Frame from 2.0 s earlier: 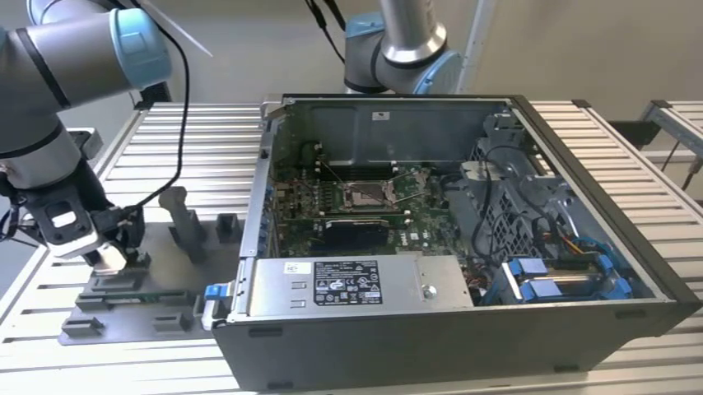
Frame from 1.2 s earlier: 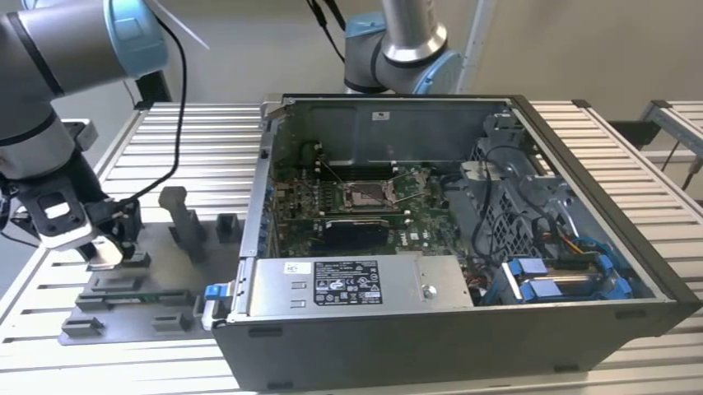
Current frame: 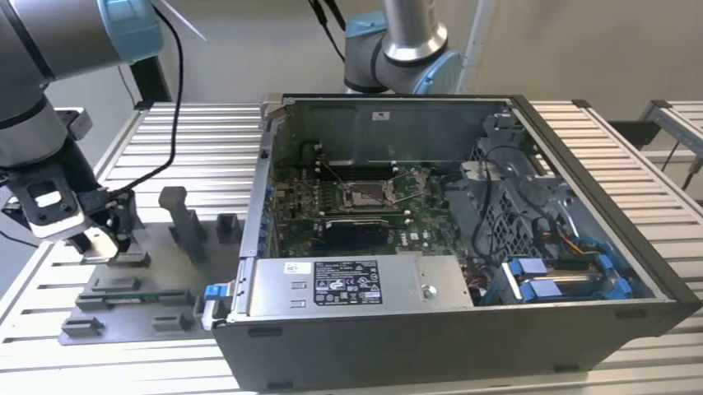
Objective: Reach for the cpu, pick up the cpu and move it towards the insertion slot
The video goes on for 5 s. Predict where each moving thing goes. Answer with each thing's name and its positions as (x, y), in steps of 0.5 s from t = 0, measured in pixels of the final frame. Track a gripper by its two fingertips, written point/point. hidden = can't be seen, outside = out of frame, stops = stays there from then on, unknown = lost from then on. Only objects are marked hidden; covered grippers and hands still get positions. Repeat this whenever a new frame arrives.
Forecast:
silver square CPU: (101, 248) (99, 245) (97, 242) (94, 240) (93, 238) (91, 236) (88, 233) (85, 229) (82, 225) (78, 220) (74, 215)
gripper: (113, 247)/(113, 247) (112, 245)/(112, 245) (111, 243)/(111, 243) (110, 241)/(110, 241) (108, 239)/(108, 239) (106, 236)/(106, 236) (104, 233)/(104, 233) (101, 229)/(101, 229) (98, 225)/(98, 225) (96, 221)/(96, 221) (94, 218)/(94, 218)

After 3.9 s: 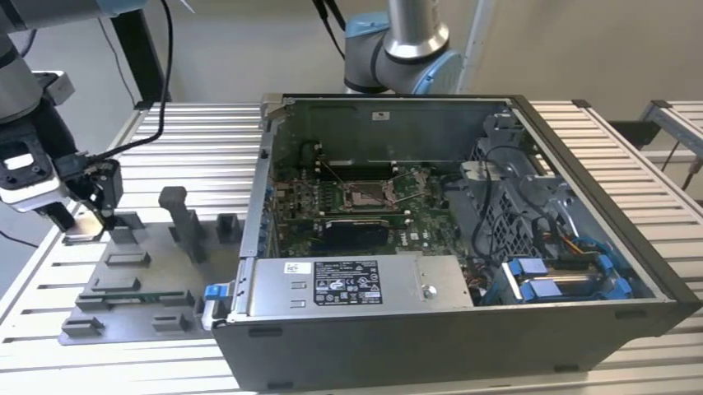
silver square CPU: (82, 226) (78, 221) (75, 216) (71, 211) (67, 206) (62, 199) (56, 192) (51, 185) (46, 179) stops
gripper: (99, 226)/(99, 226) (96, 222)/(96, 222) (94, 219)/(94, 219) (90, 214)/(90, 214) (86, 207)/(86, 207) (81, 200)/(81, 200) (76, 192)/(76, 192) (70, 184)/(70, 184) (65, 177)/(65, 177) stops

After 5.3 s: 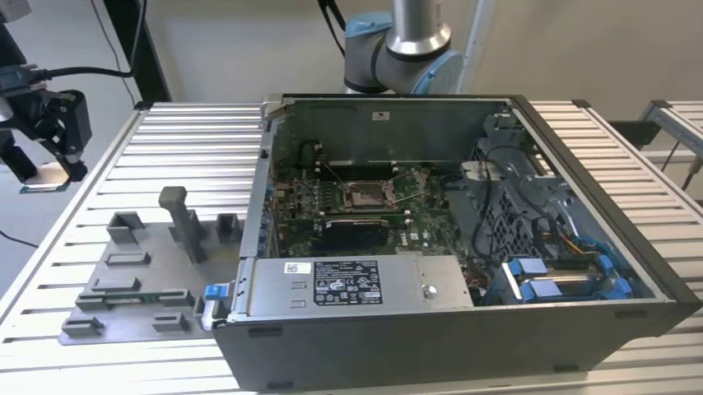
silver square CPU: (46, 178) (43, 172) (42, 169) (44, 168) (46, 168) (50, 168) (56, 168) (63, 168) (70, 167) (78, 167) (85, 167)
gripper: (65, 176)/(65, 176) (61, 170)/(61, 170) (59, 168)/(59, 168) (59, 168)/(59, 168) (62, 168)/(62, 168) (68, 167)/(68, 167) (74, 167)/(74, 167) (81, 167)/(81, 167) (88, 167)/(88, 167) (95, 167)/(95, 167) (102, 167)/(102, 167)

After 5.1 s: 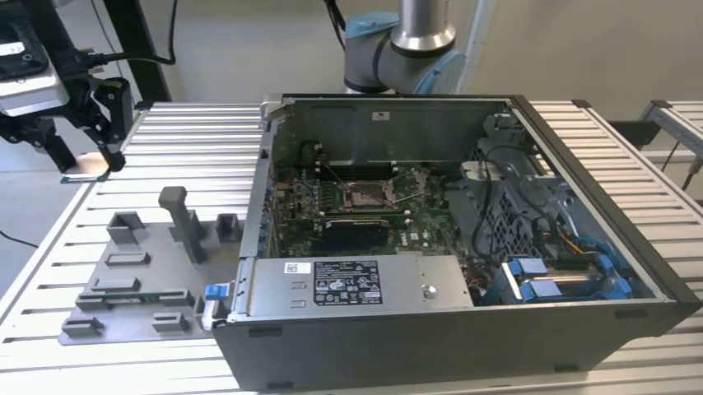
silver square CPU: (87, 167) (93, 167) (100, 167) (108, 166) (116, 166) (125, 166) (132, 166) (140, 166) (146, 165) (152, 165) (158, 165)
gripper: (103, 167)/(103, 167) (109, 166)/(109, 166) (117, 166)/(117, 166) (126, 166)/(126, 166) (134, 166)/(134, 166) (141, 166)/(141, 166) (148, 165)/(148, 165) (155, 165)/(155, 165) (161, 165)/(161, 165) (168, 165)/(168, 165) (173, 165)/(173, 165)

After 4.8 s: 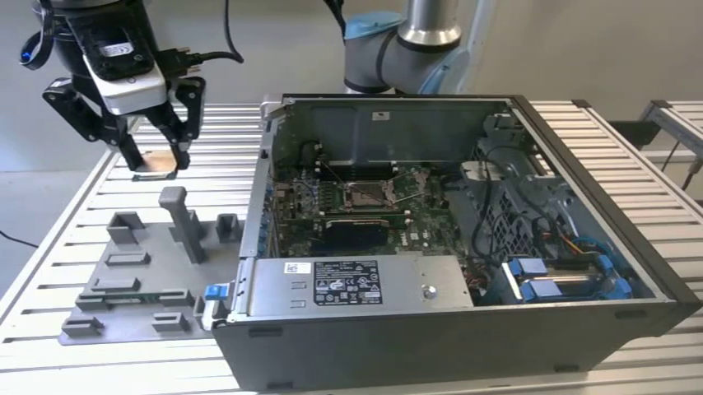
silver square CPU: (156, 165) (162, 165) (168, 165) (172, 165) (178, 165) (185, 164) (196, 163) (211, 163) (226, 162) (241, 162) (255, 161)
gripper: (171, 165)/(171, 165) (176, 165)/(176, 165) (183, 164)/(183, 164) (188, 164)/(188, 164) (192, 164)/(192, 164) (198, 164)/(198, 164) (209, 164)/(209, 164) (225, 163)/(225, 163) (239, 162)/(239, 162) (253, 162)/(253, 162) (265, 161)/(265, 161)

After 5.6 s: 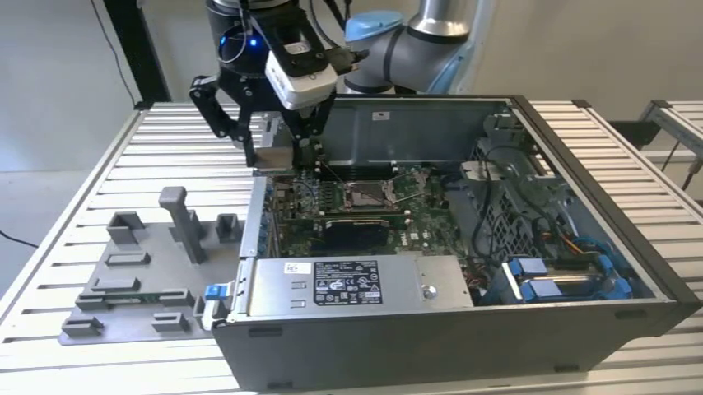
silver square CPU: (274, 161) (292, 161) (308, 160) (322, 159) (336, 159) (350, 158) (361, 158) (371, 157) (381, 157) (392, 157) (398, 157)
gripper: (283, 161)/(283, 161) (304, 160)/(304, 160) (318, 160)/(318, 160) (331, 159)/(331, 159) (344, 159)/(344, 159) (356, 158)/(356, 158) (366, 158)/(366, 158) (376, 158)/(376, 158) (386, 157)/(386, 157) (395, 157)/(395, 157) (403, 157)/(403, 157)

